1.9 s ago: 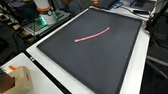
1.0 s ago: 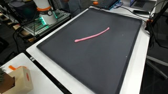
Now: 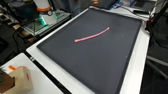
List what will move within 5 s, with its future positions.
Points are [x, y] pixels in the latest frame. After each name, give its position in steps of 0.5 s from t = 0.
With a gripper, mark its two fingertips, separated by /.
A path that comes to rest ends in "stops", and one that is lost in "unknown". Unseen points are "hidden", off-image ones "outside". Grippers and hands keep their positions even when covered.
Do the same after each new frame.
white dough scraper: hidden hidden hidden hidden [93, 1] [101, 5] [105, 11] [107, 14] [109, 17] [111, 18] [113, 19]
gripper: outside outside outside outside outside [101, 7]/[101, 7] [104, 13]/[104, 13] [106, 17]/[106, 17] [108, 19]/[108, 19] [110, 20]/[110, 20] [112, 21]/[112, 21]

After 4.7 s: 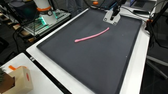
white dough scraper: [112, 18] [113, 19] [112, 20] [105, 23] [99, 27] [93, 30] [88, 32] [84, 33] [81, 33] [82, 33] [86, 29]
gripper: [111, 20]/[111, 20] [113, 22]/[113, 22] [111, 22]/[111, 22] [104, 25]/[105, 25] [98, 29]/[98, 29] [92, 31]/[92, 31] [86, 33]/[87, 33] [83, 33]/[83, 33] [80, 34]/[80, 34] [80, 34]/[81, 34] [84, 31]/[85, 31]

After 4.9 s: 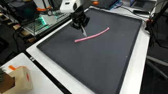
white dough scraper: [84, 31] [90, 24] [96, 17] [99, 11] [103, 5] [106, 8] [110, 17] [110, 23] [110, 26] [109, 28] [109, 28]
gripper: [83, 32]/[83, 32] [89, 27]/[89, 27] [95, 19]/[95, 19] [102, 7]/[102, 7] [104, 4]/[104, 4] [104, 6]/[104, 6] [109, 19]/[109, 19] [110, 27]/[110, 27] [109, 29]/[109, 29] stops

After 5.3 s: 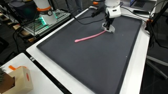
white dough scraper: [108, 28] [107, 28] [107, 27] [106, 27] [106, 27] [106, 27] [106, 28] [105, 28] [105, 28] [105, 25] [108, 19]
gripper: [108, 30]/[108, 30] [107, 29]/[107, 29] [106, 29]/[106, 28] [105, 28]/[106, 28] [106, 28]/[106, 28] [106, 28]/[106, 28] [105, 29]/[105, 29] [105, 29]/[105, 29] [104, 29]/[104, 29] [103, 27]/[103, 26] [108, 19]/[108, 19]

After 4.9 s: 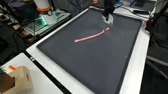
white dough scraper: [108, 19] [108, 18] [112, 15] [117, 7] [120, 8] [121, 9] [119, 13] [118, 15] [117, 16] [117, 17] [117, 18]
gripper: [107, 21]/[107, 20] [108, 20]/[108, 20] [111, 17]/[111, 17] [117, 9]/[117, 9] [120, 9]/[120, 9] [121, 12]/[121, 12] [119, 16]/[119, 16] [117, 18]/[117, 18] [116, 18]/[116, 18] [116, 18]/[116, 18] [115, 20]/[116, 20]

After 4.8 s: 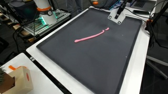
white dough scraper: [117, 17] [116, 19] [115, 22] [115, 24] [112, 26] [106, 28] [100, 30] [93, 30] [85, 31] [80, 31] [80, 31]
gripper: [116, 19]/[116, 19] [115, 21]/[115, 21] [114, 24]/[114, 24] [113, 26]/[113, 26] [110, 28]/[110, 28] [104, 30]/[104, 30] [99, 31]/[99, 31] [91, 30]/[91, 30] [83, 31]/[83, 31] [79, 32]/[79, 32] [79, 32]/[80, 32]

